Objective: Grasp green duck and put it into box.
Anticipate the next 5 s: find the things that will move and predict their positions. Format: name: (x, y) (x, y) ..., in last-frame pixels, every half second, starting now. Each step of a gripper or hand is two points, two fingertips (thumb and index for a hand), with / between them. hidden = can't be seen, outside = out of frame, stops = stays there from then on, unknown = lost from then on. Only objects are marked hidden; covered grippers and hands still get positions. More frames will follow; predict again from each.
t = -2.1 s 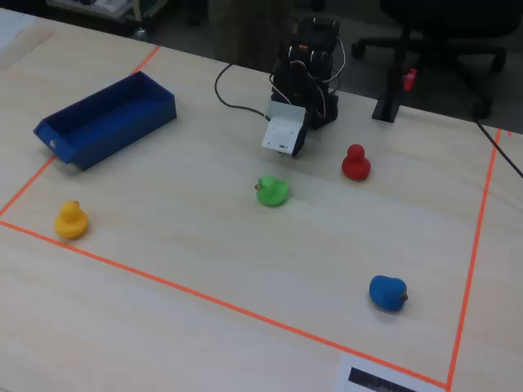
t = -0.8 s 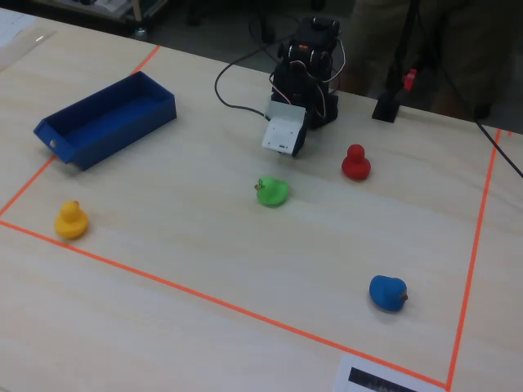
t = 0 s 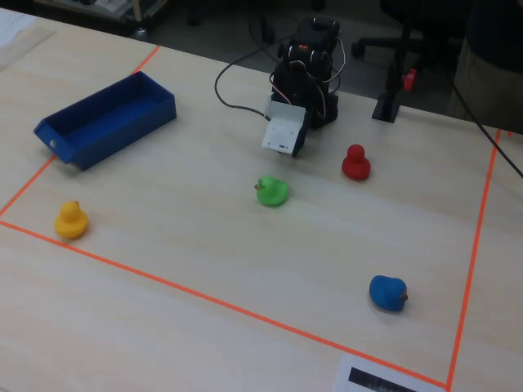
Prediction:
green duck: (272, 192) (272, 192) (272, 192) (272, 192) (272, 192) (272, 192) (272, 192) (272, 192) (262, 194) (209, 161) (132, 105)
gripper: (283, 156)/(290, 158) (283, 156)/(290, 158) (283, 156)/(292, 159) (282, 148)/(282, 148) (268, 150)/(293, 157) (260, 180)/(289, 188) (261, 184)/(294, 193) (255, 192)/(288, 203) (251, 199)/(263, 202) (222, 183)/(227, 186) (134, 116)/(137, 119)

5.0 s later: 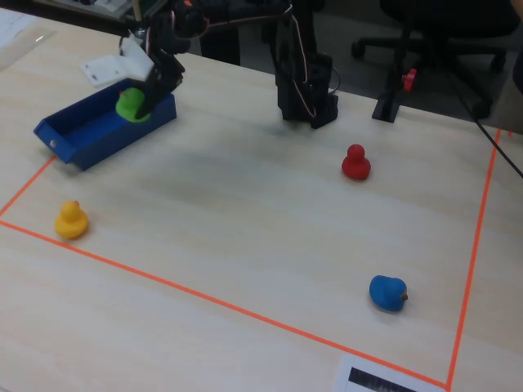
green duck: (132, 105) (89, 86) (90, 103) (85, 115) (80, 128) (75, 140) stops
human hand: outside (491, 125)/(495, 139) (480, 147)/(484, 163) outside outside outside outside outside outside outside outside
gripper: (134, 116)/(137, 119) (82, 90)/(82, 94) (85, 107)/(86, 111) (96, 125)/(97, 132) (89, 113)/(89, 130) (121, 91)/(121, 91) (259, 136)/(259, 136) (281, 156)/(281, 156) (284, 156)/(284, 156) stops

